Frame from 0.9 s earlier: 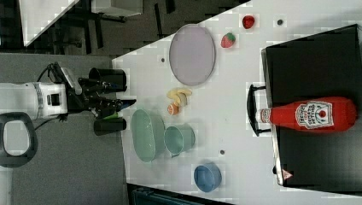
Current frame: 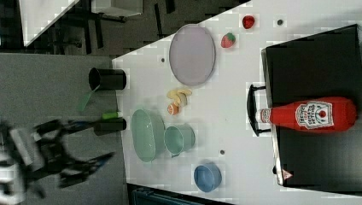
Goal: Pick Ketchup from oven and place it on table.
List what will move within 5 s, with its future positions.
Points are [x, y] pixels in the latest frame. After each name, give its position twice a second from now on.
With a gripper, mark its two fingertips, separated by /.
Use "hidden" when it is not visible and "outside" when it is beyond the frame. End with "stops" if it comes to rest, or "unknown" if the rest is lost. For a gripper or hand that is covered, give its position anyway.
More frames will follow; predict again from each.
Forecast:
red ketchup bottle: [310, 115] [310, 115] [310, 115] [310, 114] [309, 110] [309, 107] [203, 86] [156, 96] [175, 109] [216, 117] [219, 114]
black two-finger robot gripper: [96, 123]/[114, 153] [206, 109]/[216, 146] [256, 106]/[264, 144] [287, 102]/[292, 139] [291, 98]/[296, 131] [296, 93]/[300, 124] [193, 76]/[199, 102] [149, 88]/[157, 103] [169, 102]/[176, 114] [210, 111]/[215, 124] [207, 104]/[215, 121]

